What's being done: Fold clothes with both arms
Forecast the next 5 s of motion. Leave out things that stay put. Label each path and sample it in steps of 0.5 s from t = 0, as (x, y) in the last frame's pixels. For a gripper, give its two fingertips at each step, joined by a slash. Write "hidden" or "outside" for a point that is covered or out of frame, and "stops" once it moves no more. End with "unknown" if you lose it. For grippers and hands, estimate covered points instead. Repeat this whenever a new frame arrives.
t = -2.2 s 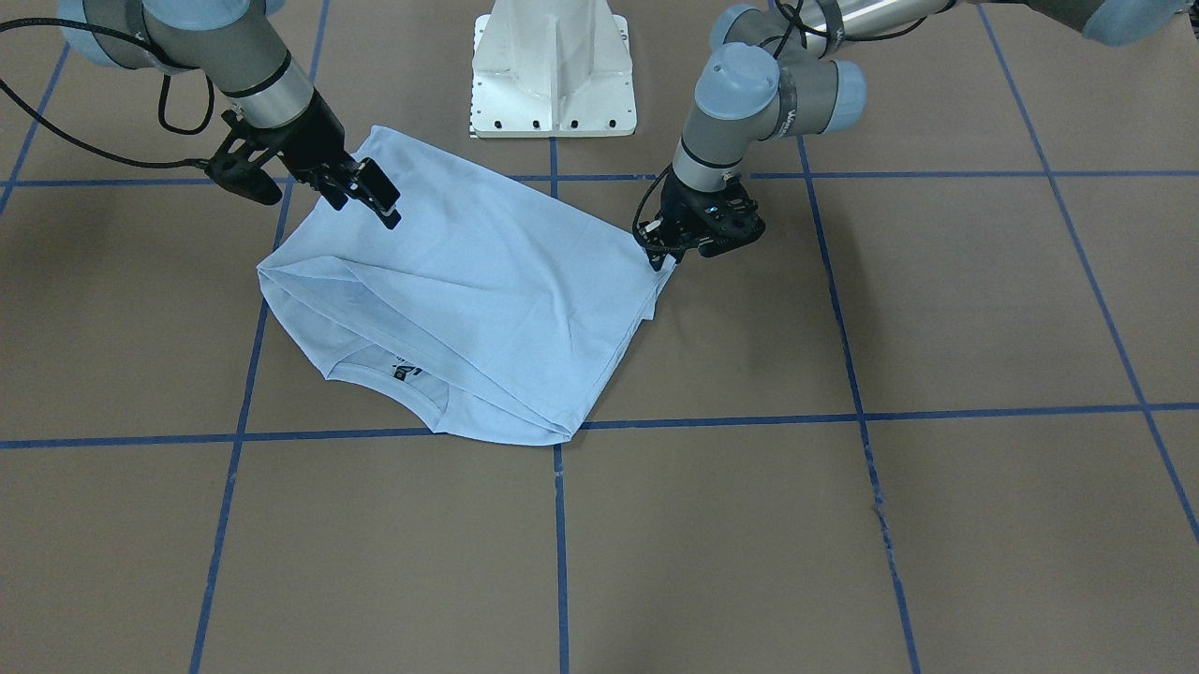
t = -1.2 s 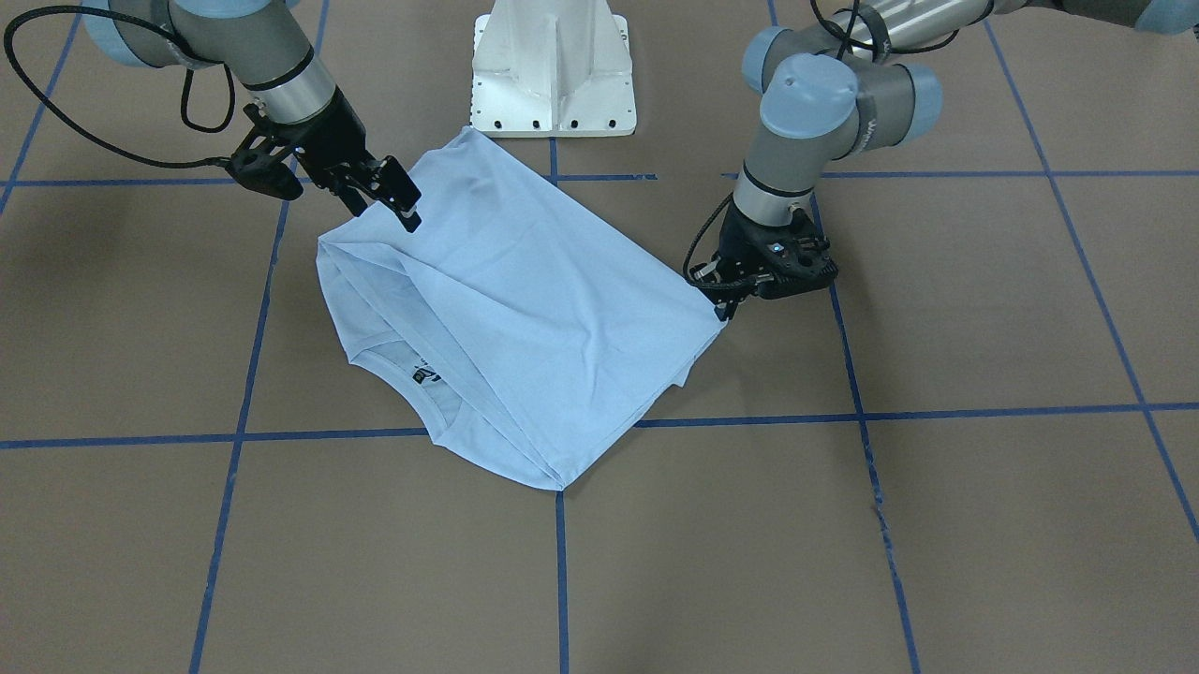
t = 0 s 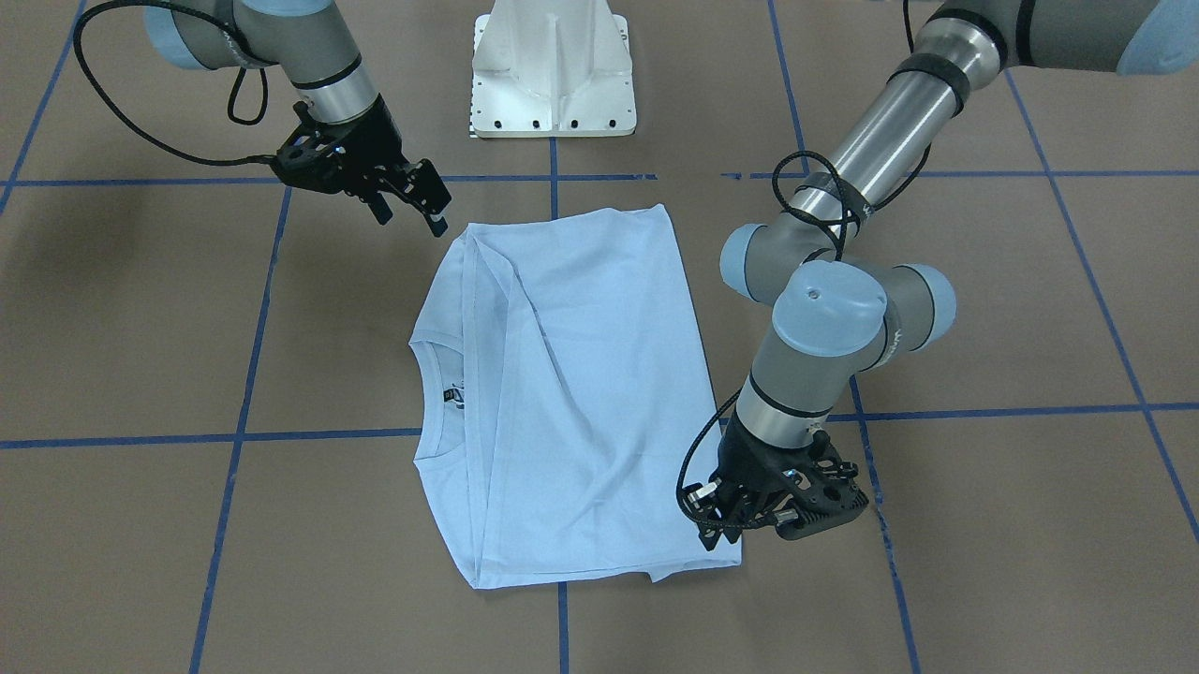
robot's left gripper: (721, 542)/(715, 544) (725, 498)/(703, 504) (726, 492)/(704, 498) (730, 490)/(709, 495) (732, 486)/(711, 491) (741, 477)/(719, 482) (745, 475)/(723, 480) (737, 467)/(717, 473) (678, 355)/(660, 360) (664, 247)/(644, 252) (663, 216)/(644, 223)
robot's right gripper: (440, 236)/(390, 225) (480, 236)/(429, 227) (493, 250)/(442, 240) (493, 247)/(445, 238) (490, 249)/(446, 240) (484, 251)/(451, 244) (475, 248)/(463, 246) (470, 238)/(469, 238) (466, 224)/(465, 224) stops

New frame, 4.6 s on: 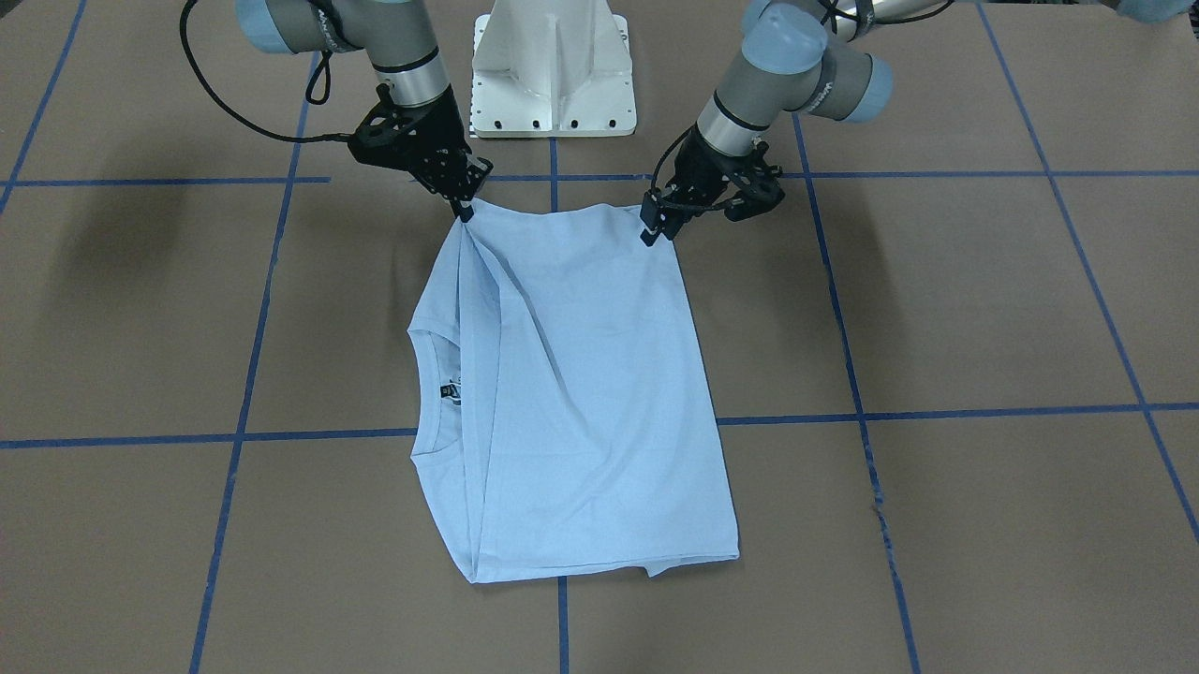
light blue T-shirt: (570, 393) (570, 392) (570, 392) (569, 389) (566, 382) (553, 351) (544, 332) (545, 366) (552, 387) (560, 404) (566, 416)
robot's left gripper: (663, 239)/(644, 245) (663, 215)/(644, 223) (661, 210)/(643, 218) (652, 212)/(650, 213) (640, 169)/(640, 169) (637, 120)/(637, 120) (639, 210)/(638, 210) (680, 328)/(679, 328) (698, 419)/(697, 419) (761, 505)/(742, 509) (802, 506)/(767, 511)
robot's right gripper: (467, 222)/(466, 221) (468, 220)/(466, 220) (468, 220)/(467, 220) (468, 219)/(466, 219) (452, 191)/(450, 191) (439, 149)/(438, 149) (451, 235)/(449, 235) (449, 333)/(448, 332) (460, 410)/(459, 409) (451, 496)/(420, 485) (386, 513)/(319, 493)

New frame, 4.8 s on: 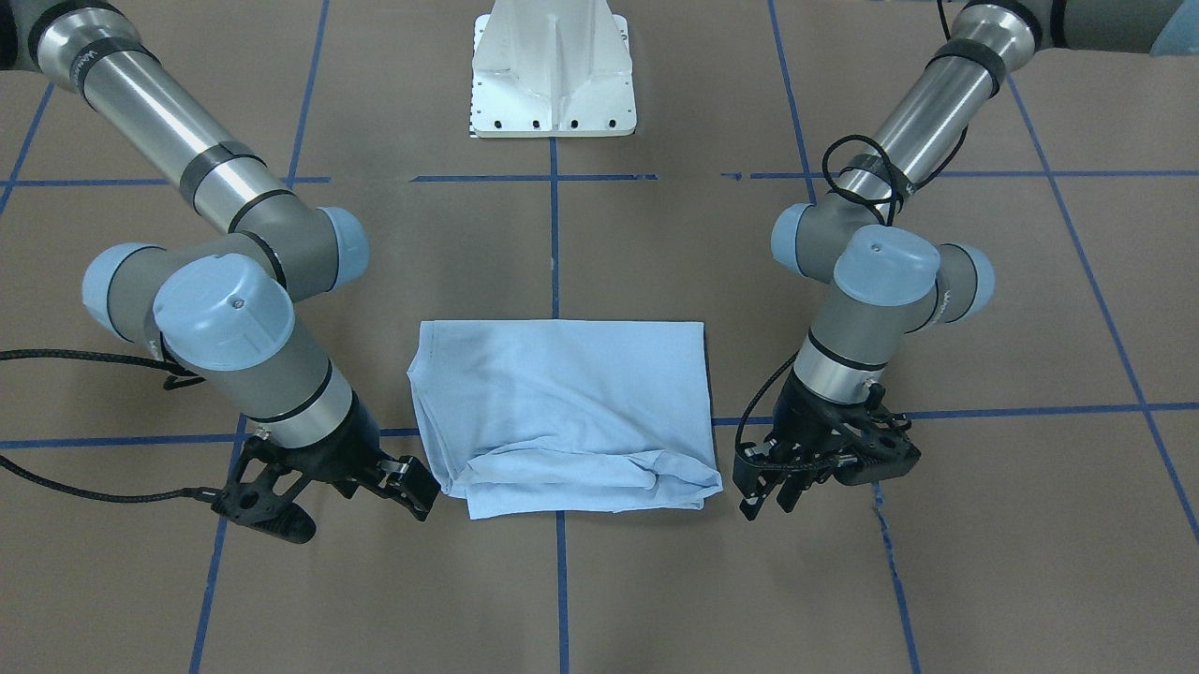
robot's left gripper: (783, 509)/(748, 516) (903, 499)/(864, 495) (1175, 470)/(1126, 459) outside outside outside outside outside outside stops
robot's right gripper: (423, 512)/(359, 493) (241, 513)/(173, 497) outside outside outside outside outside outside outside outside outside

